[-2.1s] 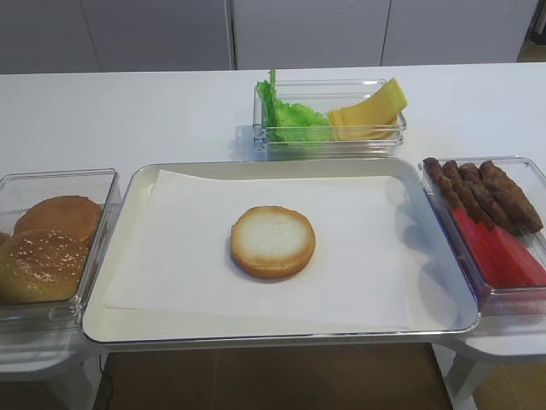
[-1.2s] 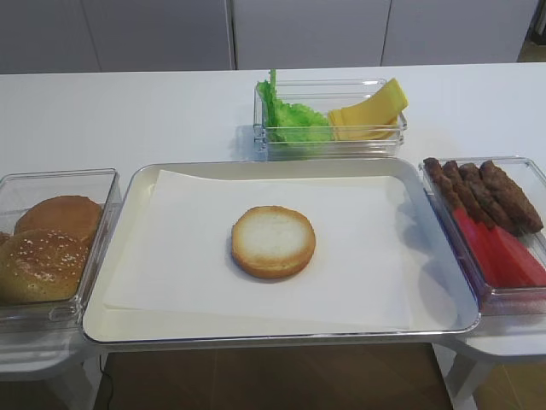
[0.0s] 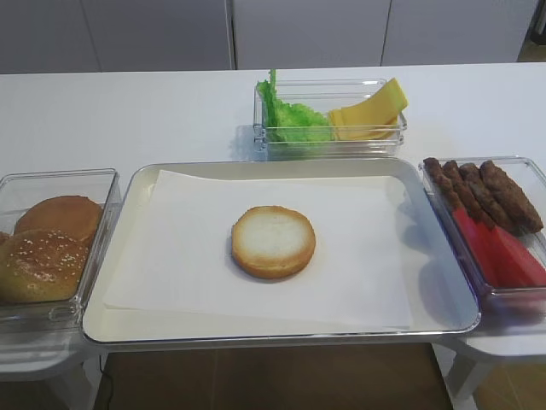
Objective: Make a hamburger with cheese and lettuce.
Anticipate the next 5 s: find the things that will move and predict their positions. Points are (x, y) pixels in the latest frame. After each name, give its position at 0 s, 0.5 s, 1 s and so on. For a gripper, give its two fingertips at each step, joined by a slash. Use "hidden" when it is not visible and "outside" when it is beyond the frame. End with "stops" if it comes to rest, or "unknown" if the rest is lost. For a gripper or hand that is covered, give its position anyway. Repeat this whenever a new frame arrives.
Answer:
green lettuce leaf: (273, 108) (273, 108) (273, 108) (273, 108) (273, 108) (273, 108) (273, 108) (273, 108) (275, 101) (277, 90) (290, 39)
robot's right gripper: outside outside outside (295, 20)/(328, 29) (266, 47)/(295, 59) (266, 59)/(292, 68) (264, 71)/(288, 82) (268, 79)/(281, 84) (272, 80)/(276, 81) (271, 63)/(274, 64) outside

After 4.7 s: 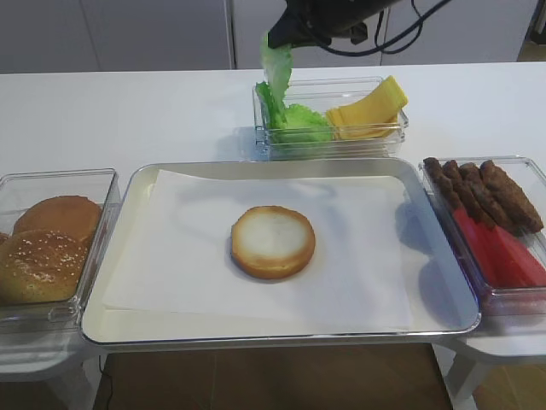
green lettuce leaf: (276, 73) (301, 13) (343, 58) (341, 117) (336, 166) (322, 184) (307, 196) (299, 210) (295, 224) (286, 229) (278, 234)
robot's right gripper: (271, 38)/(274, 39) outside outside (347, 112)/(351, 112) (321, 123)/(325, 122) (312, 143)/(316, 142) (296, 157)/(300, 157) (273, 179)/(277, 179) (265, 186)/(271, 186) (241, 186)/(293, 189) (297, 168)/(349, 157)

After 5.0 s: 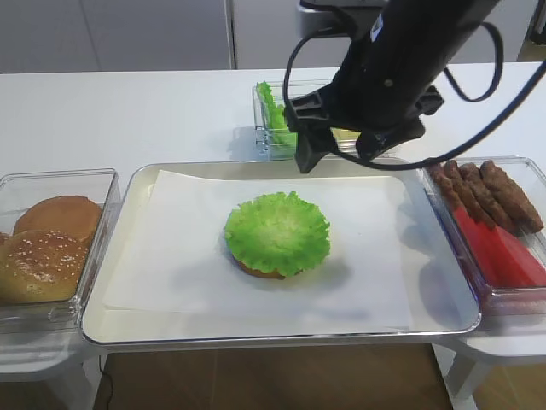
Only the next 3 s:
robot's right gripper: (304, 164)/(357, 154) (471, 86)/(533, 87) outside outside outside stops

